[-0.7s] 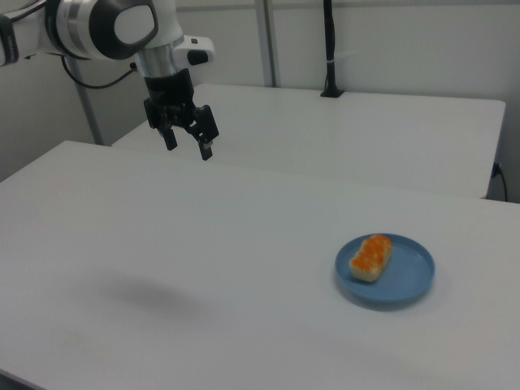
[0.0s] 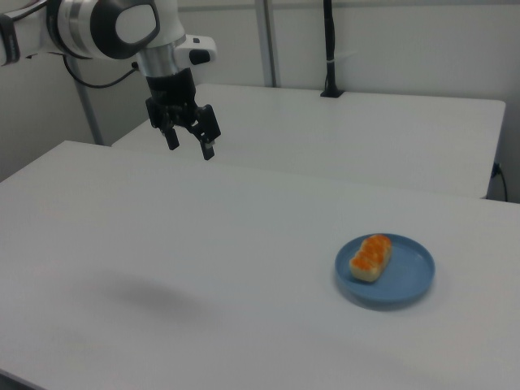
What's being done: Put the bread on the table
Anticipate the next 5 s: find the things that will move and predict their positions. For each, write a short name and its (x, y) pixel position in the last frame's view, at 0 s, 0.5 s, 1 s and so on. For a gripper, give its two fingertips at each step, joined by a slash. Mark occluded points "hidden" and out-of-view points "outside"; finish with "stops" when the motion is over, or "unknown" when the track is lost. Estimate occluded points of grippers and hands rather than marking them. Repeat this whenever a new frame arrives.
orange-topped bread roll: (371, 258) (371, 258) (371, 258) (371, 258) (371, 258) (371, 258) (371, 258) (371, 258) (375, 256) (376, 264) (369, 299)
gripper: (208, 158)/(176, 149) (208, 157)/(176, 148) (209, 157)/(176, 148) (210, 157)/(175, 150) (237, 170)/(203, 163) (325, 205)/(291, 196) (366, 242)/(332, 230) (379, 264)/(347, 251) (372, 271)/(359, 265) (372, 263)/(368, 261) (374, 290)/(369, 289)

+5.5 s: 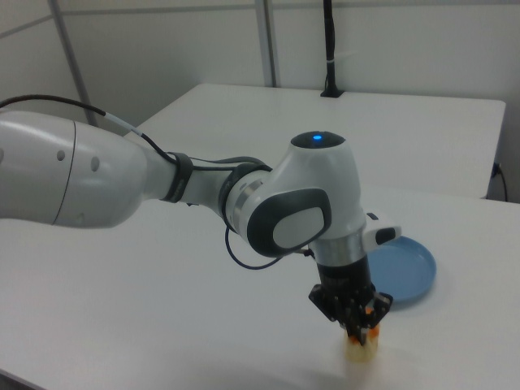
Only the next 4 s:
orange-topped bread roll: (362, 331) (364, 342) (366, 352) (366, 358) stops
gripper: (362, 341)/(356, 340) (372, 370)/(361, 368) (394, 374)/(343, 365) (361, 332)/(310, 312) (284, 230)/(251, 203) (224, 177)/(194, 157) (215, 170)/(180, 158) (200, 158)/(164, 150) (195, 153)/(163, 141)

